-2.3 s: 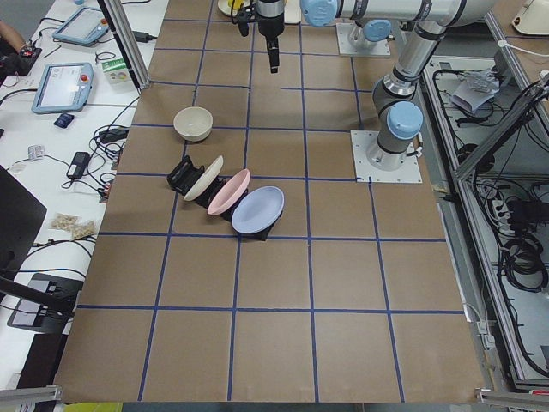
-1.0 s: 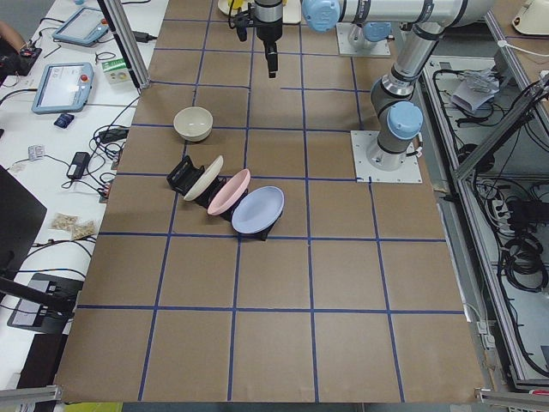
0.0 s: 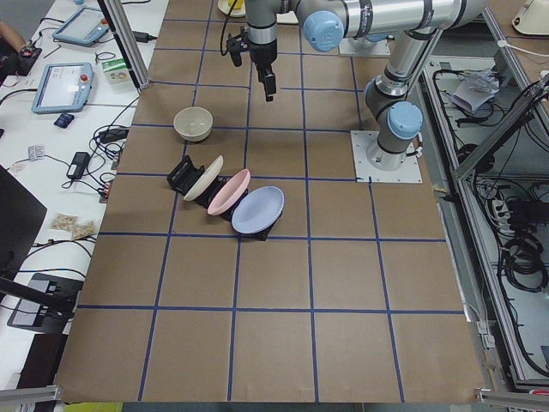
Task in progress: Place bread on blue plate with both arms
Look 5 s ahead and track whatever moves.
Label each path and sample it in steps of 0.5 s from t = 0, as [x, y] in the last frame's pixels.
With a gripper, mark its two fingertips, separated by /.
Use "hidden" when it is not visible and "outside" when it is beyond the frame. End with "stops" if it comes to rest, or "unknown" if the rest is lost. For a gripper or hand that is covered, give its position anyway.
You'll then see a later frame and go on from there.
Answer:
blue plate: [258, 210] [258, 210] [258, 210] [258, 210] [258, 210] [258, 210] [258, 210] [258, 210] [259, 210] [264, 207] [271, 205]
right gripper: [269, 101]/[270, 95] [272, 140]/[273, 133] [276, 178]/[276, 170] [276, 211]/[277, 202] [271, 231]/[273, 222] [265, 237]/[268, 228] [265, 236]/[267, 227] [264, 235]/[267, 226] [265, 233]/[267, 226] [268, 231]/[269, 227] [273, 229]/[274, 225]

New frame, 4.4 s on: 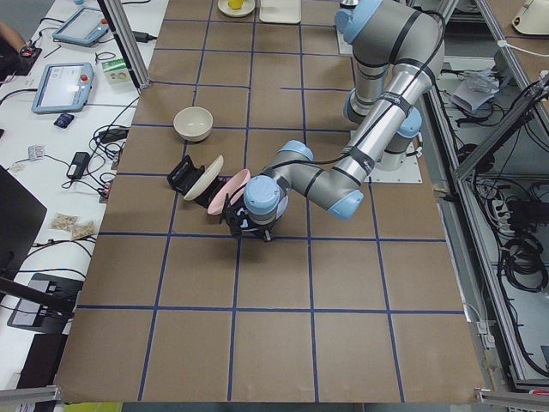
blue plate: [262, 208] [269, 205] [268, 183] [261, 149] [255, 118] [249, 102] [244, 85] [239, 72] [240, 75] stops
yellow ridged bread: hidden hidden hidden hidden hidden hidden hidden [258, 0] [257, 1] [256, 3] [254, 13]
right gripper: [267, 231]/[268, 227] [272, 229]/[273, 226] [271, 205]/[271, 201] [264, 166]/[265, 163] [258, 132]/[258, 128] [254, 116]/[254, 113] [249, 100]/[249, 98] [245, 87]/[245, 84] [246, 89]/[246, 87] [246, 92]/[246, 89] [244, 98]/[244, 92]

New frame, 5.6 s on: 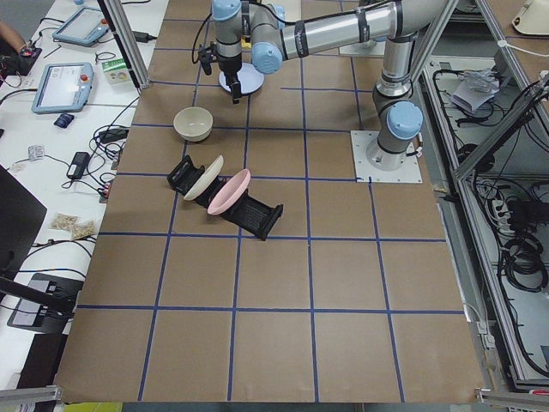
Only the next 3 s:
yellow ridged bread: [244, 42] [239, 61] [243, 71] stops
right gripper: [236, 103]/[237, 98] [251, 87]/[252, 82] [261, 77]/[261, 72] [270, 78]/[271, 73] stops
left gripper: [244, 45]/[245, 39] [240, 63]/[241, 57] [244, 72]/[245, 65] [240, 56]/[241, 50] outside outside outside

